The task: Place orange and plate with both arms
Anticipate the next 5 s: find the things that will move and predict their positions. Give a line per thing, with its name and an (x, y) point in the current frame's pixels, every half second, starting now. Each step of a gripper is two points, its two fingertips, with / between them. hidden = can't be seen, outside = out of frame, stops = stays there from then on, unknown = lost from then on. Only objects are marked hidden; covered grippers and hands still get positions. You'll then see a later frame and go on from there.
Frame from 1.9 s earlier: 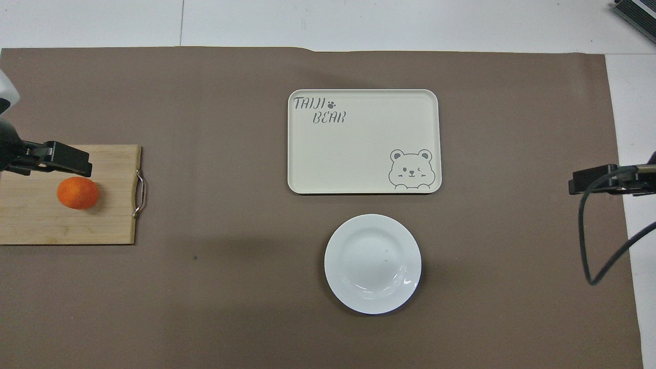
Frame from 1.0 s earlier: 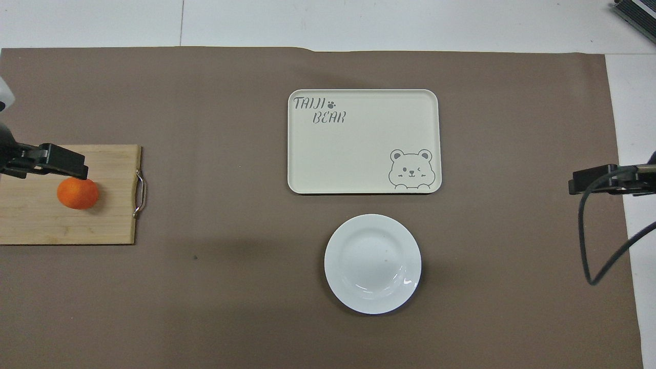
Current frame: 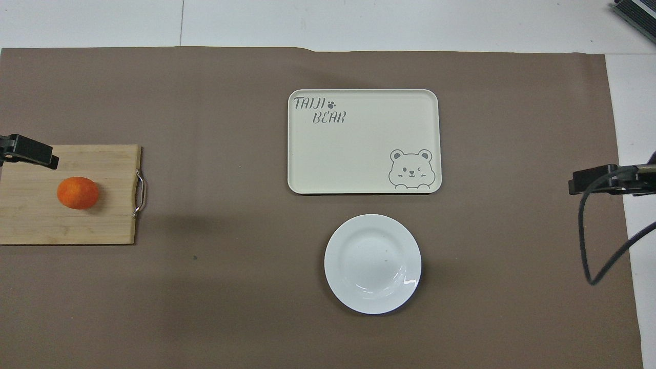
orange: (78, 193) (78, 193) (78, 193) (78, 193) (77, 193) (51, 180) (40, 171) (79, 169) (109, 171) (180, 183) hidden
robot's left gripper: (51, 162)/outside (46, 157)/outside (79, 176)/(40, 174) (93, 188)/(56, 186) (94, 191)/(65, 190) (70, 176)/(37, 175) (67, 164)/(29, 164) (106, 163)/(65, 164) (174, 169)/(134, 171) (265, 193)/(226, 198) (341, 220)/(307, 225)

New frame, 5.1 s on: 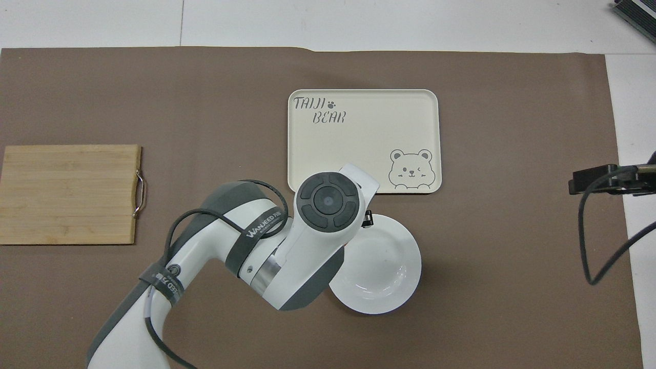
robot's left gripper: (350, 224)/(316, 229) (375, 242)/(344, 247) (391, 264)/(360, 269) (379, 240)/(341, 248) (314, 191)/(273, 197) (224, 161)/(180, 163) (135, 159)/(86, 158) (93, 162)/(38, 159) (82, 173)/(26, 171) (77, 174)/(18, 172) (77, 174)/(18, 172)
robot's right gripper: (633, 189)/(575, 187) (633, 189)/(575, 187) (633, 189)/(575, 187) (633, 189)/(575, 187) (633, 189)/(575, 187) (646, 193)/(587, 189) (608, 199)/(555, 196) (522, 208)/(484, 208) (472, 223)/(445, 226) (443, 236)/(421, 239) (429, 247)/(411, 251)

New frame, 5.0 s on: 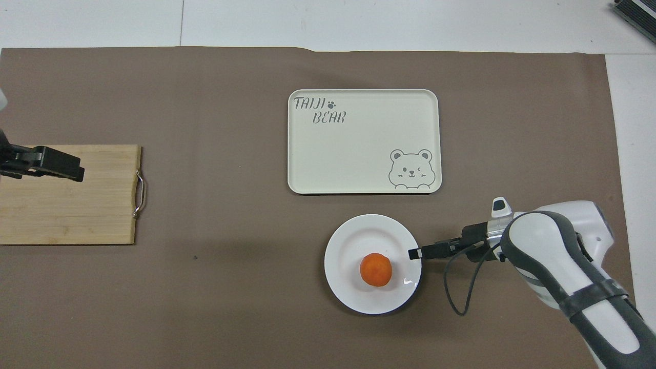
orange: (376, 270) (376, 270) (376, 270) (373, 270) (371, 270) (364, 255) (361, 211) (362, 157) (360, 128) (358, 140) (359, 144)
round white plate: (372, 263) (372, 263) (372, 263) (370, 263) (369, 263) (362, 249) (360, 205) (361, 153) (360, 127) (359, 138) (360, 144)
robot's right gripper: (429, 248)/(411, 252) (421, 261)/(404, 261) (420, 269)/(404, 269) (409, 271)/(406, 271) (407, 270)/(407, 270) (400, 258)/(399, 258) (399, 222)/(398, 222) (400, 174)/(399, 173) (396, 145)/(395, 144) (394, 156)/(393, 155) (395, 163)/(395, 162)

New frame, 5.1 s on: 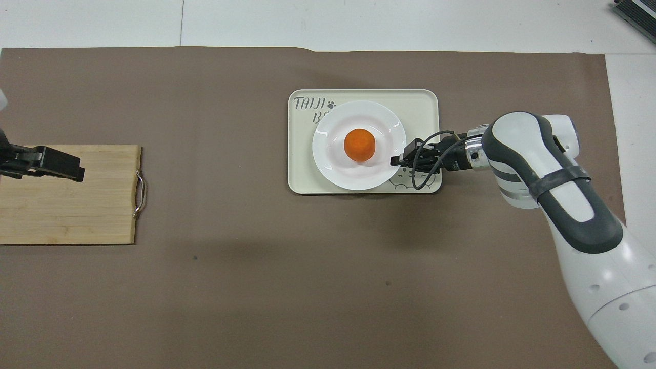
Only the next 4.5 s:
orange: (360, 145) (367, 154) stops
robot's right gripper: (396, 163)/(395, 163) (415, 167)/(402, 157) (446, 156)/(421, 149) (492, 146)/(456, 144) (554, 154)/(512, 149) (618, 172)/(567, 167) outside/(603, 174) (653, 187)/(594, 181) (649, 194)/(589, 190) (633, 189)/(574, 185)

